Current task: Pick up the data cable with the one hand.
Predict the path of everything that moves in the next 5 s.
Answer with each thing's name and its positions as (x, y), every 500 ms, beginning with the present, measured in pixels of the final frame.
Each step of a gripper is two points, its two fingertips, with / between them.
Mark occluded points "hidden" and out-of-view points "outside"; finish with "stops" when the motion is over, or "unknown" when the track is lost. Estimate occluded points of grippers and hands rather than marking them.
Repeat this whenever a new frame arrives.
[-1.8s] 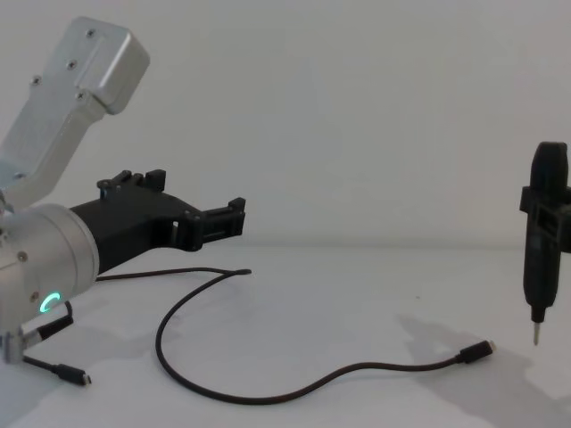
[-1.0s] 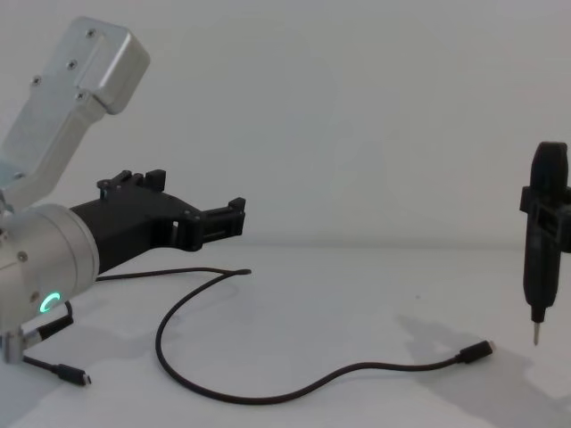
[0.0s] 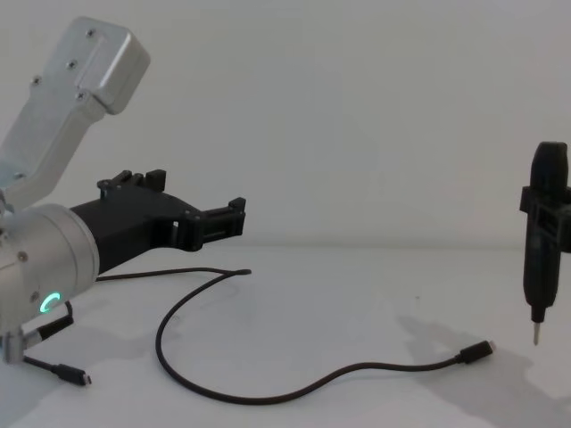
left gripper: (239, 215)/(158, 183) (264, 237)/(187, 202) (300, 286)/(234, 240) (336, 334)/(281, 278) (355, 363)/(304, 307) (362, 372)/(316, 323) (366, 373)/(325, 332) (369, 374)/(334, 341) (367, 373)/(337, 344) (365, 370)/(339, 347) (360, 368)/(341, 349)

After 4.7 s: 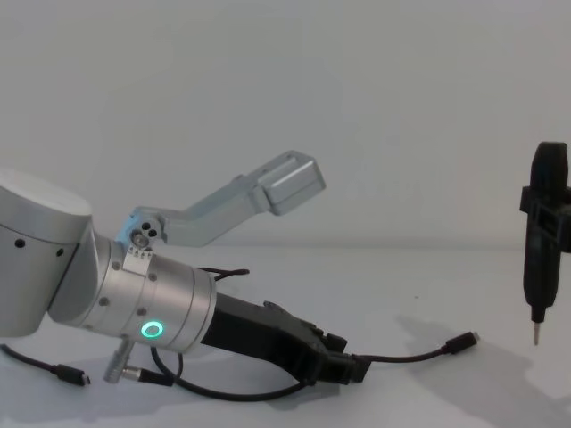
black data cable: (224, 337) (221, 336) (219, 334) (217, 332) (216, 330) (222, 315) (233, 305) (236, 302) stops
black voltage tester pen: (544, 235) (544, 235) (544, 235) (545, 225) (547, 214) (554, 161) (556, 131) (550, 136) (541, 151) (537, 162) (535, 165)
left gripper: (363, 369)/(340, 348) (359, 366)/(342, 350) (354, 364)/(344, 353) (353, 359)/(345, 350) (353, 355)/(346, 347) (361, 332)/(355, 324) (373, 310)/(368, 302) (377, 303)/(372, 295) (379, 300)/(373, 292) stops
right gripper: (528, 201)/(547, 197) (528, 201)/(547, 197) (528, 201)/(547, 197) (529, 190)/(548, 187) (531, 180)/(549, 177) (541, 125)/(560, 125) (547, 92)/(565, 94) (541, 98)/(559, 100) (532, 113)/(550, 115) (527, 125)/(546, 126) (526, 127)/(545, 129)

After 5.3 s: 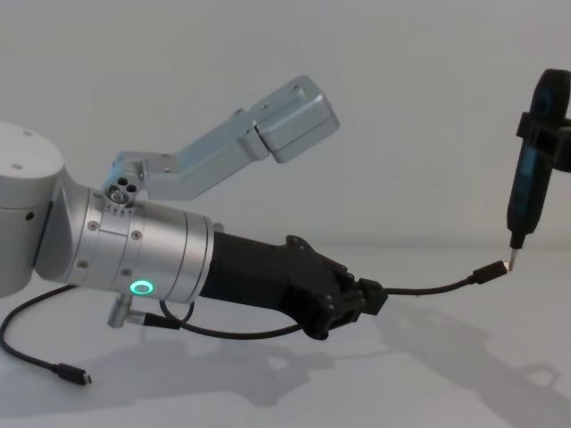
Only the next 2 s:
black voltage tester pen: (534, 163) (530, 163) (526, 163) stops
right gripper: (525, 126)/(544, 128) (521, 126)/(541, 128) (517, 127)/(537, 128) (515, 128)/(535, 129) (513, 128)/(534, 129)

